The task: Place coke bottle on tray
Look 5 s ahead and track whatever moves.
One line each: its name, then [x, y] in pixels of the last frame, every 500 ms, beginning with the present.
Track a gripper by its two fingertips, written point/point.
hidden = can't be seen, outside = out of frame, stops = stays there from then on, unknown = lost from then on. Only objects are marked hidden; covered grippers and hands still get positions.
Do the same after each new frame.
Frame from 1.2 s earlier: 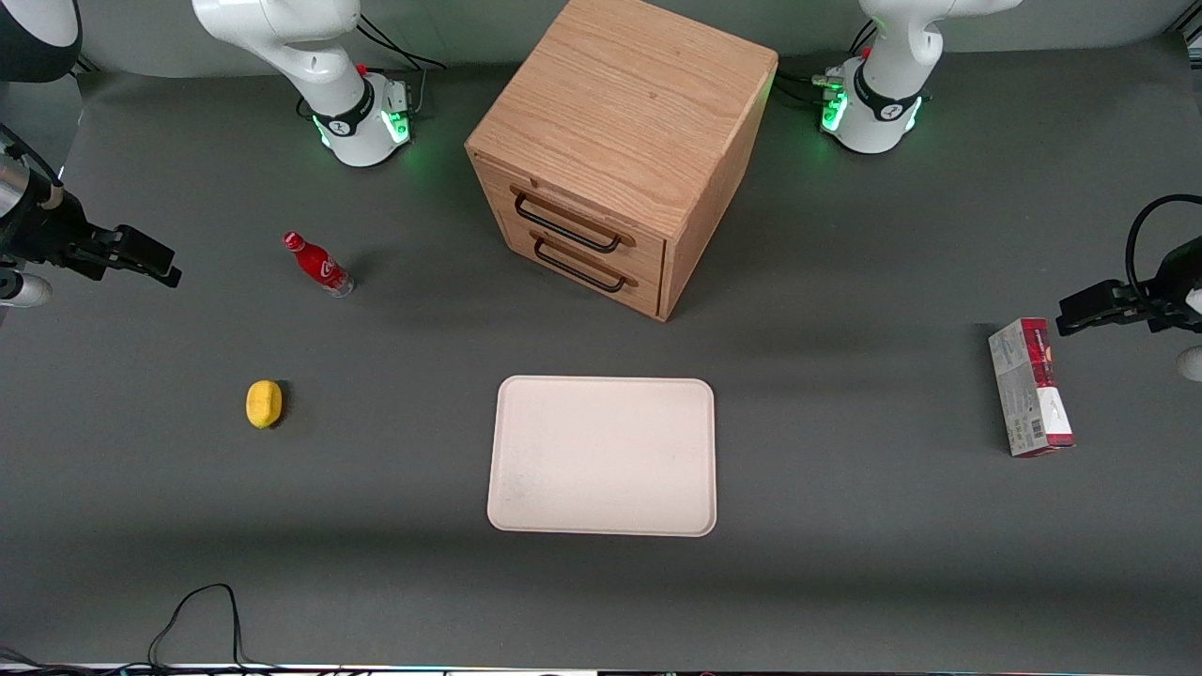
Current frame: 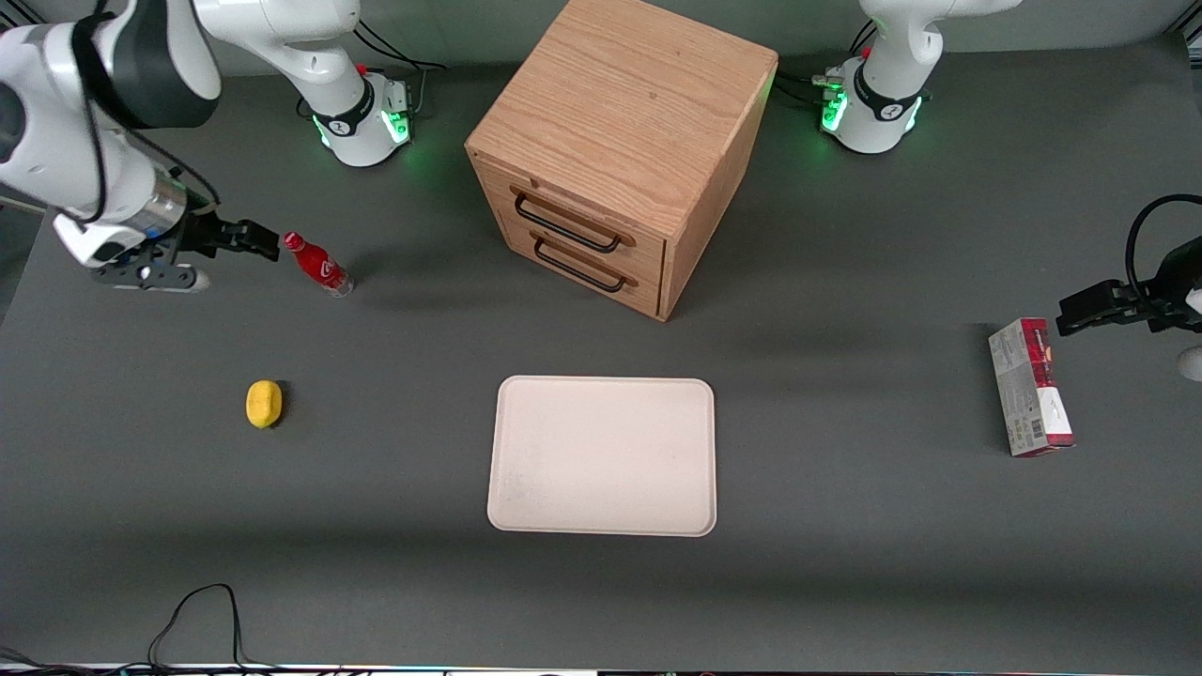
red coke bottle: [319, 265] [319, 265] [319, 265] [319, 265] [319, 267] [319, 268] [292, 281] [267, 304] [250, 330] [274, 354] [375, 376]
left gripper: [276, 257]/[278, 238] [306, 245]/[308, 226] [325, 250]/[331, 231] [327, 250]/[332, 232] [317, 252]/[322, 236] [307, 255]/[311, 239] [273, 270]/[277, 257] [244, 295]/[247, 281] [221, 322]/[224, 308] [244, 346]/[246, 331] [350, 366]/[354, 350]

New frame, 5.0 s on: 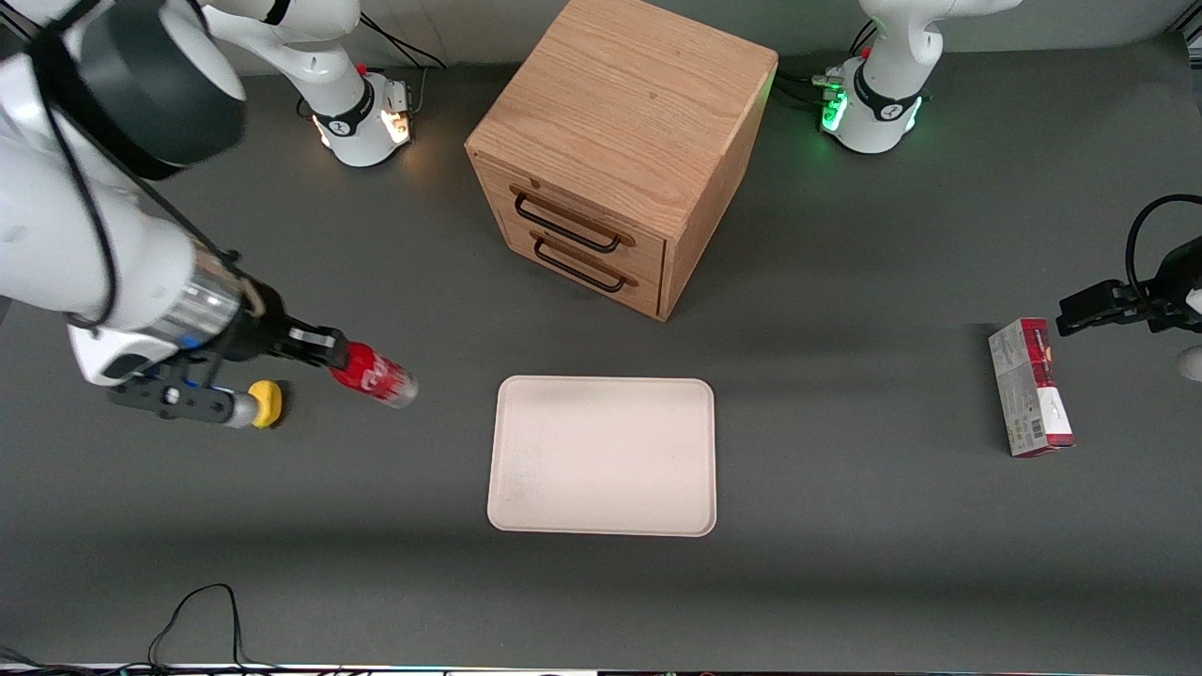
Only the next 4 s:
red coke bottle: [368, 372] [468, 428] [485, 443] [502, 457] [518, 471] stops
left gripper: [342, 362]/[346, 346] [457, 419]/[464, 404] [480, 436]/[487, 421] [503, 454]/[509, 439] [525, 471]/[530, 456] [486, 448]/[491, 430] [402, 398]/[405, 377] [250, 298]/[249, 273] [182, 237]/[177, 210]

